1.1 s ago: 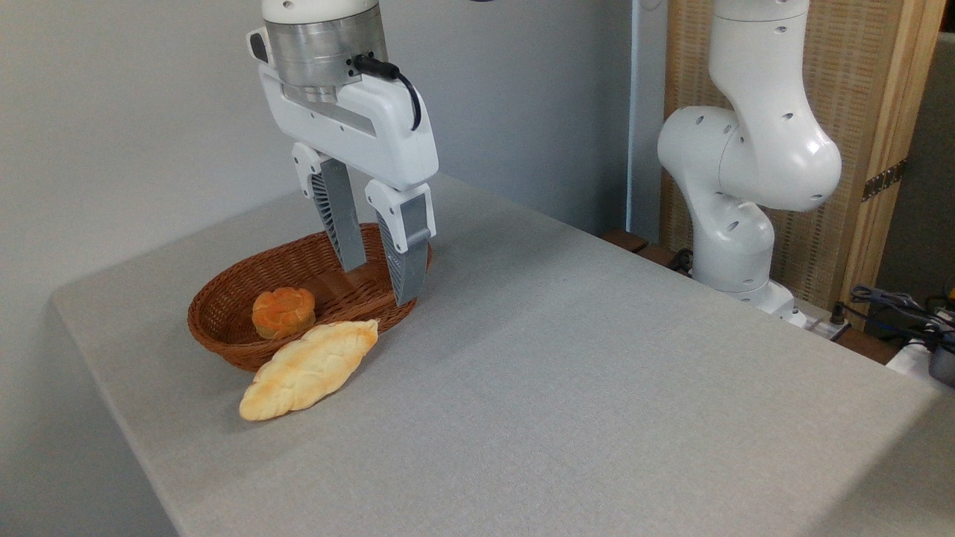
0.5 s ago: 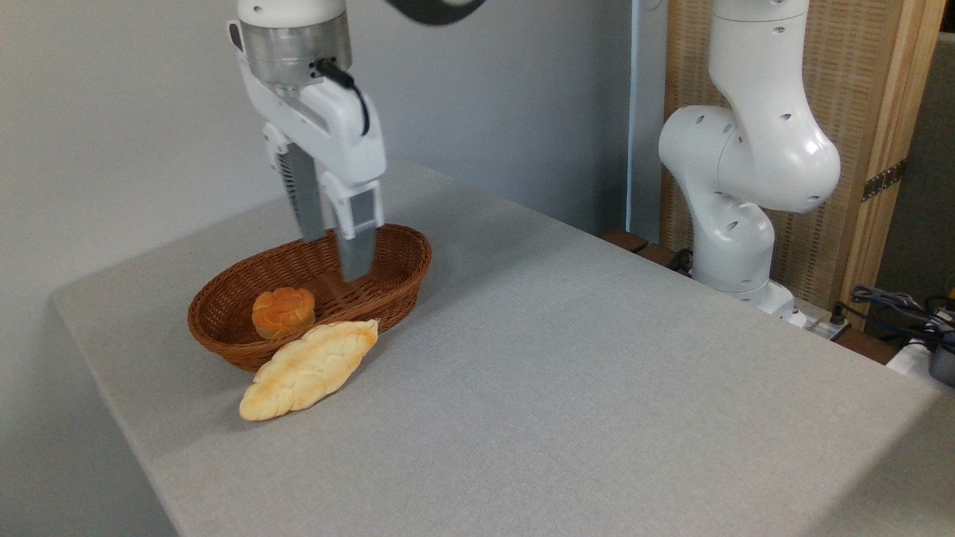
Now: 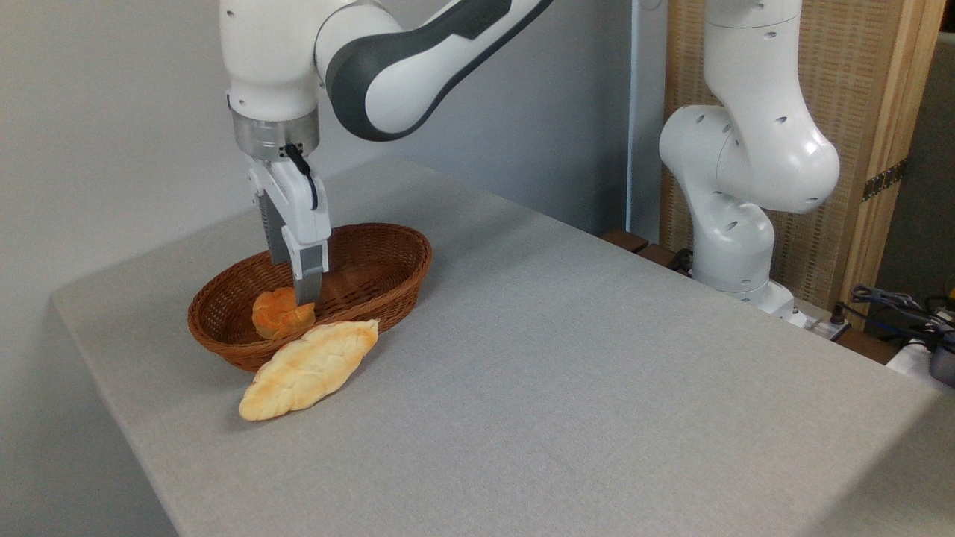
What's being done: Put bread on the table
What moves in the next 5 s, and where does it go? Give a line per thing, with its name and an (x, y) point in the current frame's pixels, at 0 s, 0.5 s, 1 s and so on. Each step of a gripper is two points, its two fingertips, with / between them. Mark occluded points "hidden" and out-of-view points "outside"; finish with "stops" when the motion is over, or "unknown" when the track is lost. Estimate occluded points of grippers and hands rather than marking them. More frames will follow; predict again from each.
round orange bread roll: (284, 313) (276, 313) (272, 316) (269, 317) (263, 318) (262, 305) (300, 298) (329, 298) (358, 335) (373, 362) (371, 365)
robot gripper: (279, 261)/(307, 303) (282, 290)/(305, 331) (278, 300)/(298, 339) (278, 305)/(295, 338) (273, 307)/(283, 326) (273, 293)/(283, 309) (308, 283)/(319, 300) (335, 280)/(347, 298) (329, 284)/(343, 301) (318, 290)/(335, 308) (318, 284)/(350, 308)

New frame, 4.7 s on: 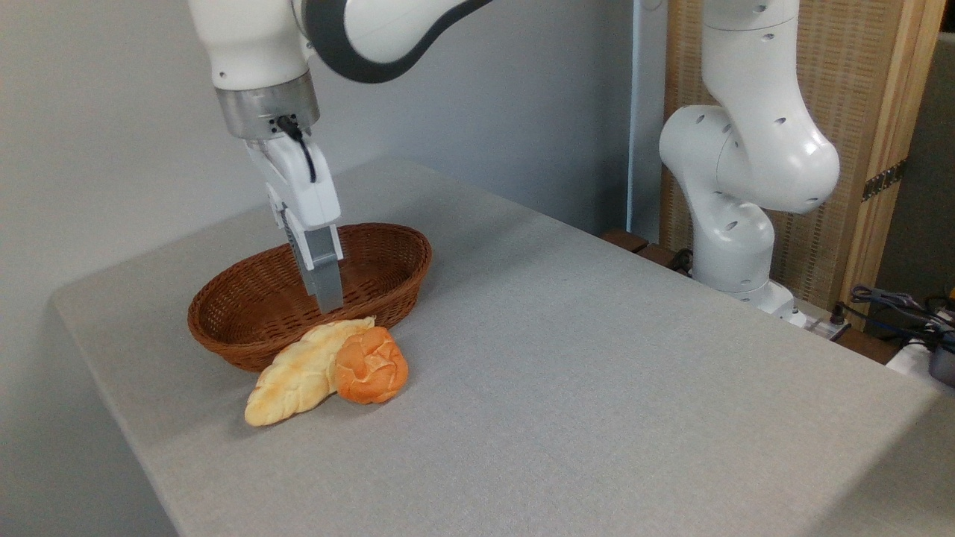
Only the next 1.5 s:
robot gripper: (313, 294)/(331, 312) (321, 277)/(362, 305) (329, 267)/(383, 301) (337, 267)/(391, 300)

